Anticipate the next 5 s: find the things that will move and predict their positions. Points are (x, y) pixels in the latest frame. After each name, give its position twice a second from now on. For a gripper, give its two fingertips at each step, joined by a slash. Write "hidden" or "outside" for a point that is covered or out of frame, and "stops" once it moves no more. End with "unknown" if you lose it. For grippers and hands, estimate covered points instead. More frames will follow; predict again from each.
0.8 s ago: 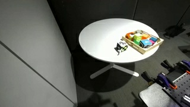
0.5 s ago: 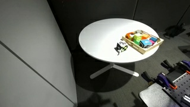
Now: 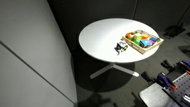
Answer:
robot gripper: outside outside (165, 4)/(180, 3) (164, 8)/(177, 6) (163, 7)/(176, 5) (162, 12)/(174, 9) (158, 18)/(169, 16) (152, 24)/(162, 22) (145, 27)/(155, 26) (139, 30)/(149, 29) (136, 34)/(145, 33)

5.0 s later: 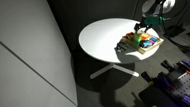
lime green soft cube: (138, 37) (138, 37) (137, 37) (136, 34) (130, 31) (126, 30) (126, 34) (128, 39) (128, 39) (125, 41) (123, 43)
robot gripper: (136, 34)/(145, 33) (133, 36)/(142, 35) (135, 36)/(141, 35) (133, 32)/(139, 31) (128, 29)/(133, 28) (124, 29)/(129, 28) (123, 33)/(129, 32) (125, 37)/(131, 36) (124, 37)/(133, 37) (125, 34)/(135, 33) (127, 32)/(137, 31)

